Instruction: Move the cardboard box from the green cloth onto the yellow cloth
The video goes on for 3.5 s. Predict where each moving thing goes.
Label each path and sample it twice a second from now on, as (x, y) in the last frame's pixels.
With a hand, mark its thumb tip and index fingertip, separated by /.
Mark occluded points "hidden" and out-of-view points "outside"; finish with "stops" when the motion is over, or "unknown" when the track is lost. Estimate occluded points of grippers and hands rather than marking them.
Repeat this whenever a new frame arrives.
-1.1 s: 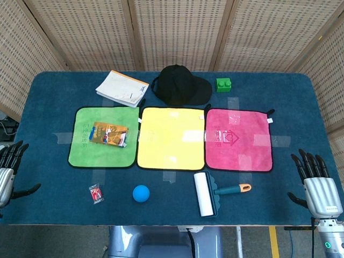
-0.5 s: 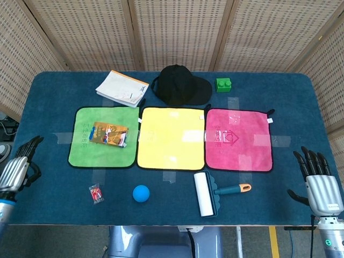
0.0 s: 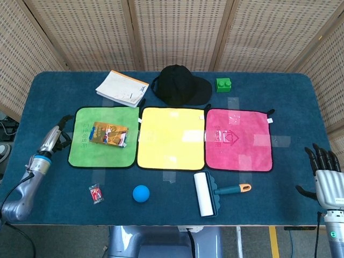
orange-gold cardboard box: (109, 134) (109, 134) (117, 135) (137, 139) (155, 145) (161, 148) stops
left robot hand: (68, 138)/(74, 116) (82, 137)/(88, 119) (96, 137)/(102, 119) (117, 136)/(125, 120) (137, 137)/(146, 122) (145, 133)/(154, 117) (117, 134)/(115, 107) (85, 146)/(69, 106)
right robot hand: (296, 187)/(305, 148) (295, 187)/(304, 149) (296, 187)/(305, 148) (298, 186)/(308, 147) (300, 186)/(311, 147) (301, 185)/(313, 146) (299, 186)/(310, 147) (297, 187)/(307, 148)

